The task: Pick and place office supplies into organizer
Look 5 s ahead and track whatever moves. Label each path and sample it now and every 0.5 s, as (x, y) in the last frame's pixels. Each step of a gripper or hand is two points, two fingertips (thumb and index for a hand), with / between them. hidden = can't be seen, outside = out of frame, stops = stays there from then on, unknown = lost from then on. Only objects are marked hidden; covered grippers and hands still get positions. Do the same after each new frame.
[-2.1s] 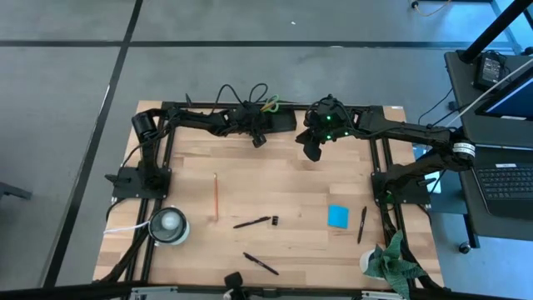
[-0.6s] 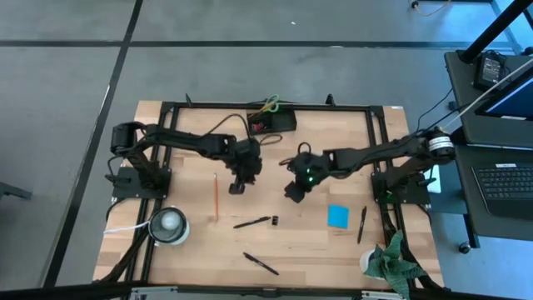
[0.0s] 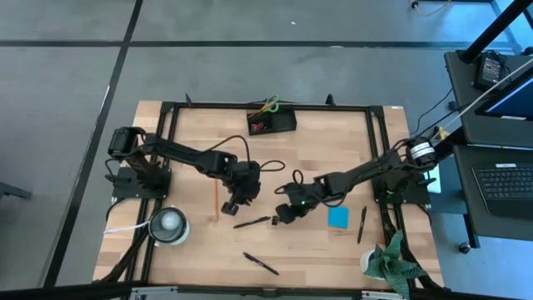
robot's left gripper: (251, 203)/(249, 206) (247, 206)/(246, 209) (246, 206)/(245, 209) (246, 206)/(245, 209) (246, 205)/(245, 208) (245, 204)/(244, 207) (247, 183)/(246, 187) (250, 172)/(250, 175) stops
robot's right gripper: (279, 222)/(286, 218) (276, 219)/(284, 217) (274, 221)/(281, 220) (274, 222)/(280, 221) (276, 222)/(278, 222) (274, 216)/(275, 216) (275, 158)/(275, 158) (274, 127)/(274, 127) (265, 125)/(265, 125) (267, 125)/(267, 125) (271, 121)/(271, 121)

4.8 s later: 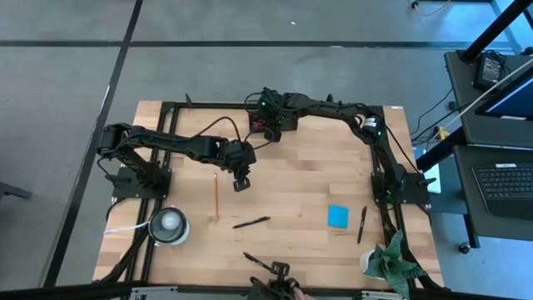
orange pencil: (216, 197) (216, 197) (216, 197) (216, 197) (216, 197) (216, 197) (215, 197) (218, 195) (232, 188) (248, 183) (249, 183)
robot's left gripper: (249, 169)/(250, 172) (249, 169)/(250, 172) (243, 171)/(244, 174) (212, 184)/(215, 186) (211, 195)/(215, 196) (214, 195)/(222, 196) (214, 195)/(219, 197) (217, 193)/(217, 194) (234, 187)/(234, 187) (248, 185)/(248, 185) (249, 184)/(249, 185)
robot's right gripper: (270, 122)/(271, 121) (270, 121)/(271, 121) (270, 123)/(272, 119) (271, 115)/(272, 111) (270, 115)/(272, 111) (271, 116)/(272, 112) (272, 116)/(273, 112) (272, 153)/(274, 149) (266, 168)/(268, 165) (276, 171)/(277, 168) (275, 171)/(277, 168)

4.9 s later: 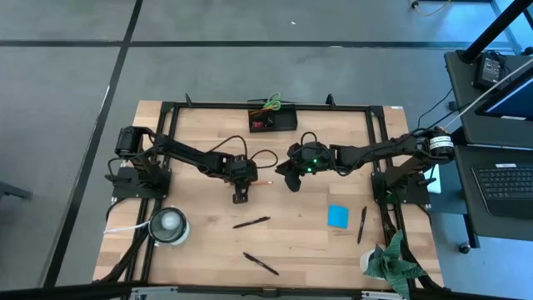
robot's left gripper: (249, 184)/(249, 184) (249, 180)/(249, 185) (224, 175)/(224, 180) (224, 178)/(224, 184) (225, 183)/(225, 189) (226, 185)/(226, 191) stops
robot's right gripper: (275, 171)/(277, 168) (275, 171)/(277, 168) (275, 171)/(277, 168) (275, 170)/(276, 167) (275, 170)/(276, 167) (275, 169)/(276, 166) (275, 169)/(276, 166) (276, 172)/(277, 169) (276, 175)/(278, 170) (276, 174)/(282, 170) (273, 184)/(277, 176)

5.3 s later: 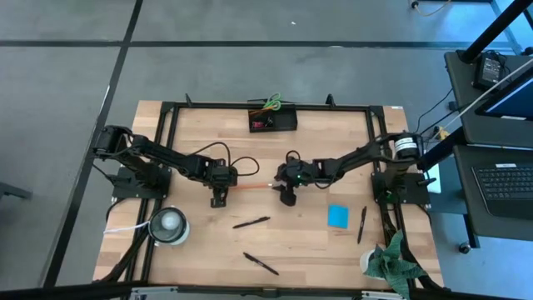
orange pencil: (250, 187) (251, 186) (251, 186) (251, 185) (259, 178) (269, 142) (271, 117) (271, 97) (271, 98) (269, 102) (266, 106)
human hand: outside outside outside outside outside outside outside (321, 297)/(323, 283) (317, 295)/(320, 283) (309, 293)/(312, 279) (299, 290)/(302, 274)
robot's left gripper: (227, 189)/(227, 189) (227, 189)/(227, 189) (227, 189)/(227, 189) (227, 188)/(227, 189) (225, 184)/(225, 189) (228, 169)/(229, 175) (227, 171)/(229, 176) stops
robot's right gripper: (273, 189)/(275, 179) (268, 190)/(269, 181) (270, 188)/(270, 183) (270, 187)/(270, 186) (276, 182)/(276, 181) (288, 150)/(288, 149) (298, 101)/(299, 100) (292, 98)/(292, 97) (292, 95)/(292, 93) (287, 94)/(287, 93) (282, 99)/(282, 98)

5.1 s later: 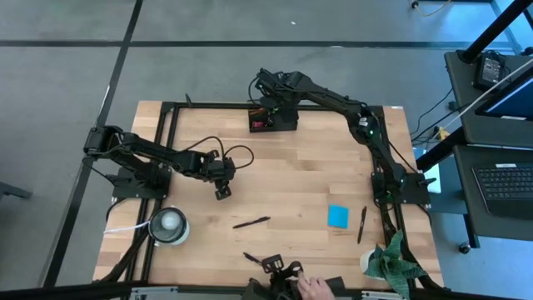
human hand: (297, 289)/(301, 273) (295, 287)/(297, 270) (302, 296)/(305, 283) outside outside outside outside outside outside outside outside
robot's left gripper: (228, 174)/(230, 179) (228, 174)/(230, 179) (228, 174)/(230, 179) (230, 179)/(231, 184) (236, 190)/(236, 195) (239, 200)/(238, 207) (237, 216)/(236, 226) (234, 220)/(233, 229) (231, 219)/(230, 227) (226, 221)/(225, 225) (225, 223)/(225, 224)
robot's right gripper: (282, 100)/(281, 99) (278, 99)/(278, 97) (278, 100)/(277, 93) (279, 130)/(279, 120) (271, 175)/(269, 165) (269, 195)/(270, 185) (275, 202)/(276, 193) (274, 201)/(275, 193) (272, 202)/(273, 193) (272, 202)/(273, 193) (273, 216)/(273, 207)

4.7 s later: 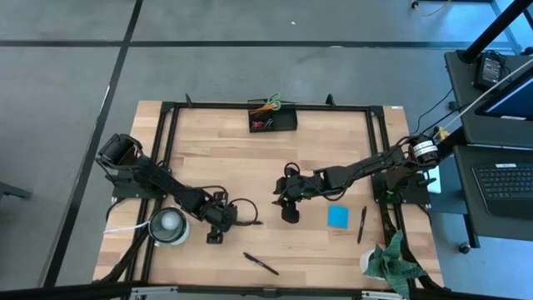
black pen: (244, 223) (245, 224) (251, 225) (249, 225) (250, 224) (252, 217) (260, 180) (269, 143) (280, 102) (270, 99) (263, 103)
robot's left gripper: (225, 223)/(225, 223) (227, 224)/(227, 225) (230, 226)/(230, 227) (231, 225)/(231, 225) (231, 224)/(231, 225) (232, 224)/(232, 225) (234, 217)/(234, 225) (229, 211)/(230, 219) (231, 208)/(231, 216) (232, 197)/(233, 205) (230, 196)/(231, 203)
robot's right gripper: (273, 203)/(273, 195) (270, 224)/(269, 214) (265, 226)/(266, 218) (266, 229)/(266, 220) (263, 230)/(263, 222) (263, 227)/(263, 224) (265, 219)/(265, 217) (280, 180)/(280, 177) (284, 104)/(285, 101) (283, 94)/(282, 91) (274, 97)/(272, 95)

